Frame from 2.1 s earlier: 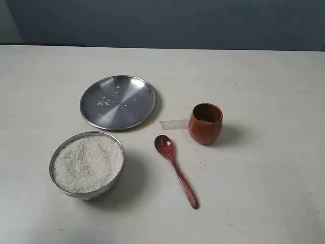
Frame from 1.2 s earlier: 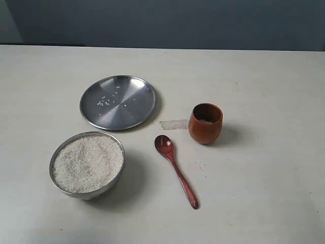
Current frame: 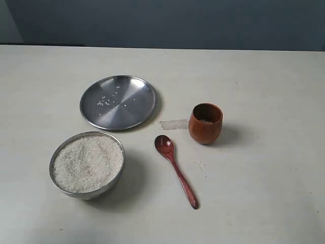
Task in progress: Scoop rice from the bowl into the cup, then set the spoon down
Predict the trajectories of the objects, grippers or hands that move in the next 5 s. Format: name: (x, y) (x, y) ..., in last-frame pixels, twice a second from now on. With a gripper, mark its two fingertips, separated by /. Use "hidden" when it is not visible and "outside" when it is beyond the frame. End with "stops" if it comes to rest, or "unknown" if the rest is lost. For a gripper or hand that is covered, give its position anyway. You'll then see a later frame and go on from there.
robot's right gripper: outside outside outside outside outside outside outside (241, 57)/(241, 57) (197, 118)/(197, 118) (210, 105)/(210, 105) (255, 64)/(256, 63)

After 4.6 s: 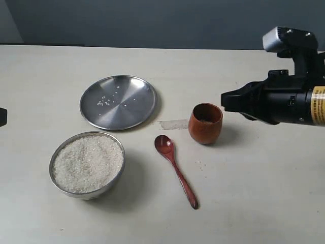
red wooden spoon: (176, 169) (176, 169) (176, 169) (176, 169) (176, 169) (176, 169) (176, 169) (175, 168) (173, 151) (170, 129) hidden
robot's right gripper: (223, 96)/(223, 96) (257, 56)/(257, 56) (239, 114)/(239, 114) (199, 141)/(199, 141) (185, 179)/(185, 179) (174, 181)/(185, 174) (181, 190)/(195, 182) (178, 197)/(191, 189) (193, 183)/(201, 179) (181, 145)/(187, 135) (170, 173)/(178, 167)

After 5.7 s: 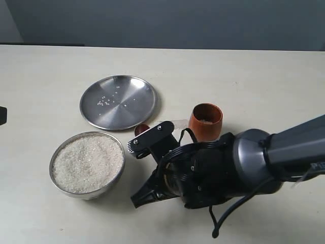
red wooden spoon: (164, 155) (167, 155) (168, 154) (168, 154) (168, 154) (168, 154) (168, 154) (168, 154) (168, 154) (170, 157) (164, 153)
robot's right gripper: (163, 182)/(171, 177) (174, 178)/(188, 170) (173, 178)/(188, 168) (174, 165)/(187, 157) (185, 165)/(185, 165) (184, 170)/(184, 170) (181, 171)/(188, 167) (178, 171)/(196, 159) (170, 175)/(187, 165) (176, 176)/(183, 172) (168, 170)/(176, 165)

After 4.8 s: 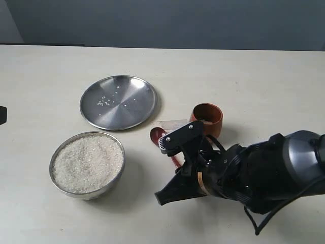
red wooden spoon: (173, 159) (140, 121) (119, 73) (118, 45) (114, 47) (120, 51) (143, 88) hidden hidden (128, 136) (124, 147)
robot's right gripper: (177, 180)/(184, 175) (139, 135)/(147, 130) (130, 99)/(138, 92) (133, 64)/(142, 55) (131, 68)/(139, 60) (129, 70)/(138, 61) (168, 101)/(173, 90) (154, 138)/(156, 127) (155, 137)/(153, 126) (148, 139)/(145, 129) (139, 155)/(137, 145)

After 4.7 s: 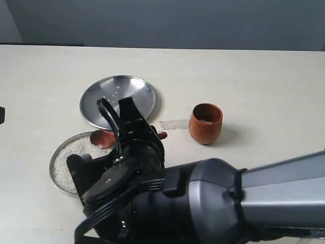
red wooden spoon: (127, 137) (121, 154) (116, 163) (115, 166) (115, 165) (109, 160) (120, 150) (170, 125) (210, 113) (243, 111) (239, 115)
robot's right gripper: (148, 142)/(145, 132) (140, 163)/(139, 152) (139, 174)/(141, 164) (134, 183)/(138, 173) (139, 187)/(144, 177) (129, 180)/(135, 170) (140, 173)/(147, 165) (177, 145)/(184, 138) (220, 133)/(227, 127) (257, 131)/(263, 123) (255, 132)/(260, 124)

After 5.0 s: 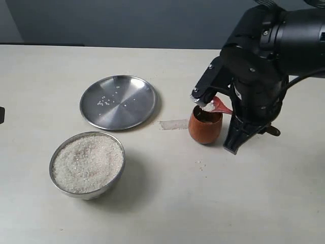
red wooden spoon: (239, 115) (245, 110) (246, 109) (240, 107) (239, 107) (237, 110) (236, 111) (236, 116) (237, 111) (231, 112) (209, 108)
robot's right gripper: (255, 132)/(260, 124) (264, 126)/(268, 117) (265, 125)/(269, 116) (258, 119)/(261, 110) (258, 122)/(260, 112) (257, 121)/(260, 111) (257, 122)/(260, 113) (254, 130)/(258, 121) (256, 127)/(260, 118) (256, 127)/(260, 119) (196, 119)/(203, 113)

